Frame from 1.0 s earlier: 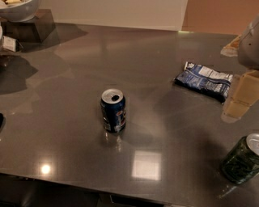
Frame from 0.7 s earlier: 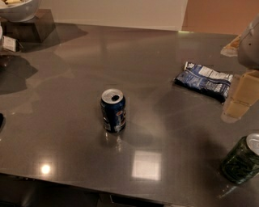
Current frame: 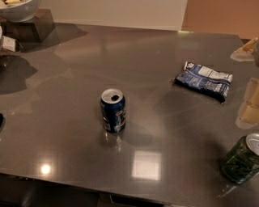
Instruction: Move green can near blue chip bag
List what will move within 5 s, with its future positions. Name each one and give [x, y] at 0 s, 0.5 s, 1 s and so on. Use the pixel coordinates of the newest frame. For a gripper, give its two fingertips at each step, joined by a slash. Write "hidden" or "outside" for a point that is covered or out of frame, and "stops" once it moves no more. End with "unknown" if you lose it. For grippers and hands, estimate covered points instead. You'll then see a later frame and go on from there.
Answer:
green can: [244, 159] [244, 159] [244, 159] [244, 159] [244, 159] [244, 159] [243, 157] [241, 150] [237, 134] [228, 112] [219, 98]
robot gripper: [232, 57]/[242, 126] [240, 71]/[254, 148] [243, 85]/[257, 167] [242, 99]/[257, 181] [241, 110]/[257, 193] [239, 120]/[257, 196] [239, 127]/[254, 182] [238, 125]/[247, 163] [233, 111]/[241, 146] [226, 93]/[231, 122] [221, 79]/[221, 105]

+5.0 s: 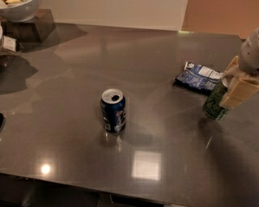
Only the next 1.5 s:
green can: [219, 98] [210, 95] [206, 93] [205, 92]
robot gripper: [221, 79]/[221, 105] [213, 75]/[211, 100] [208, 73]/[206, 97] [209, 65]/[209, 104]

